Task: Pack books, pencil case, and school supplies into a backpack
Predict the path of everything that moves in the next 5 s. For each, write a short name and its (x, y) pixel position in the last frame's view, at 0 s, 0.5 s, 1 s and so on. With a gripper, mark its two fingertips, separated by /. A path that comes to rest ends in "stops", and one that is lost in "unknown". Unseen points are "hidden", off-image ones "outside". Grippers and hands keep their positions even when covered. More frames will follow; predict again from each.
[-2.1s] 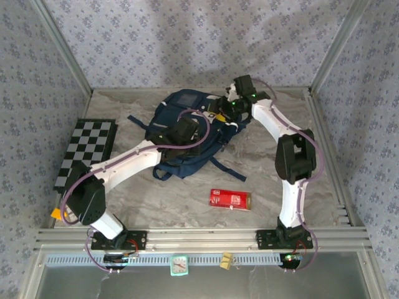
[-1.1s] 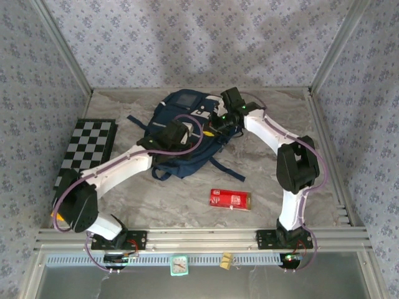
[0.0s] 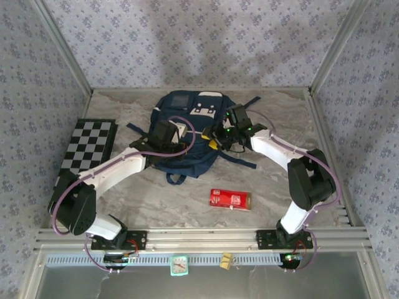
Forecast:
navy blue backpack: (188, 132) (191, 130) (194, 129) stops
left gripper: (183, 146)/(184, 148) (181, 145)/(182, 148) (179, 145)/(179, 147) (178, 145)/(179, 149) (183, 147)/(188, 159) (201, 163)/(204, 176) (207, 174)/(206, 186) (208, 183)/(205, 195) (207, 187)/(203, 198) (207, 187)/(203, 198) (204, 180)/(202, 192)
right gripper: (202, 136)/(211, 146) (211, 128)/(217, 136) (220, 121)/(224, 125) (229, 117)/(233, 120) (238, 126)/(253, 133) (246, 167)/(263, 176) (243, 181)/(261, 191) (238, 187)/(258, 197) (231, 188)/(251, 199) (233, 186)/(247, 196) (238, 185)/(240, 187)

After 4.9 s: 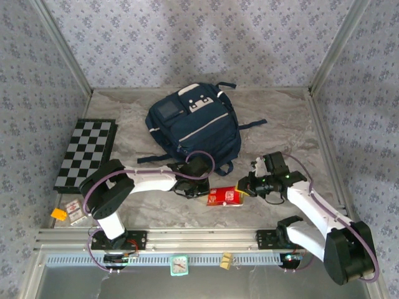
red pencil case: (226, 196) (241, 178) (247, 163) (245, 154) (236, 148) (216, 138) (203, 134) (199, 134) (196, 126) stops
left gripper: (207, 187)/(203, 198) (194, 153)/(198, 168) (194, 138)/(200, 152) (197, 135)/(201, 144) (194, 132)/(196, 134) (193, 134)/(195, 136) stops
right gripper: (235, 188)/(237, 191) (252, 172)/(253, 175) (259, 158)/(260, 160) (257, 148)/(258, 150) (247, 141)/(249, 144) (225, 130)/(226, 132) (218, 126)/(225, 131) (214, 136)/(219, 140) (213, 127)/(214, 130) (219, 125)/(221, 128) (214, 128)/(216, 131)

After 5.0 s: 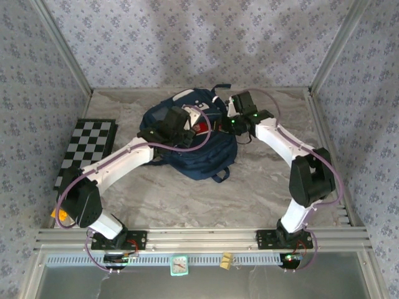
navy blue backpack: (193, 133) (194, 134) (196, 135) (196, 135) (196, 135) (202, 133) stops
left gripper: (191, 135)/(193, 136) (177, 134)/(174, 142) (164, 134)/(155, 148) (171, 134)/(160, 148) (178, 133)/(165, 148) (187, 139)/(175, 153) (190, 141)/(178, 156) (191, 141)/(179, 156) (190, 140)/(179, 155) (188, 139)/(177, 154) (187, 139)/(175, 154)
right gripper: (214, 128)/(216, 131) (205, 135)/(207, 138) (196, 143)/(198, 145) (198, 140)/(200, 142) (199, 137)/(201, 139) (210, 129)/(212, 131) (202, 153)/(204, 157) (192, 159)/(195, 163) (195, 160)/(198, 164) (196, 157)/(201, 166) (198, 156)/(203, 167)

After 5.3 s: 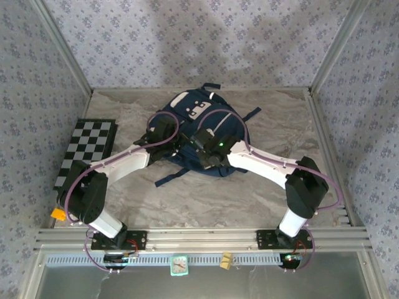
navy blue backpack: (201, 131) (198, 133) (197, 133) (197, 133) (196, 133) (196, 133) (196, 132) (195, 130) (193, 127) stops
left gripper: (186, 140)/(175, 154) (182, 139)/(171, 154) (181, 139)/(170, 154) (181, 138)/(170, 154) (180, 138)/(169, 153) (180, 138)/(170, 153) (176, 136)/(165, 152) (176, 132)/(165, 151) (182, 132)/(172, 152) (186, 136)/(176, 153) (182, 137)/(171, 154)
right gripper: (199, 156)/(204, 168) (200, 158)/(205, 168) (192, 159)/(196, 168) (189, 161)/(193, 168) (189, 163)/(192, 168) (194, 166)/(196, 170) (203, 163)/(205, 167) (194, 160)/(197, 165) (190, 159)/(193, 164) (190, 158)/(192, 163) (197, 155)/(199, 159)

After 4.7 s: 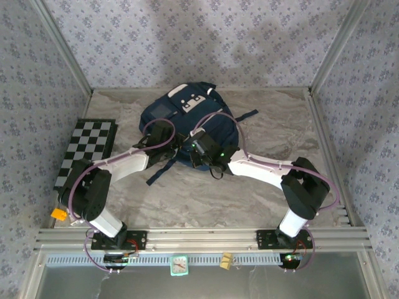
left gripper: (186, 137)/(175, 154) (180, 137)/(168, 153) (171, 135)/(158, 152) (161, 123)/(145, 144) (174, 138)/(162, 160) (179, 142)/(171, 160) (176, 139)/(167, 157) (172, 136)/(160, 154) (168, 132)/(155, 149) (135, 136)/(109, 143) (132, 147)/(98, 149)
right gripper: (190, 158)/(192, 163) (202, 153)/(204, 157) (212, 151)/(214, 154) (196, 160)/(198, 163) (193, 161)/(195, 165) (192, 160)/(194, 164) (198, 155)/(200, 159) (207, 149)/(209, 153) (209, 140)/(214, 149) (255, 138)/(287, 145) (263, 149)/(299, 154)

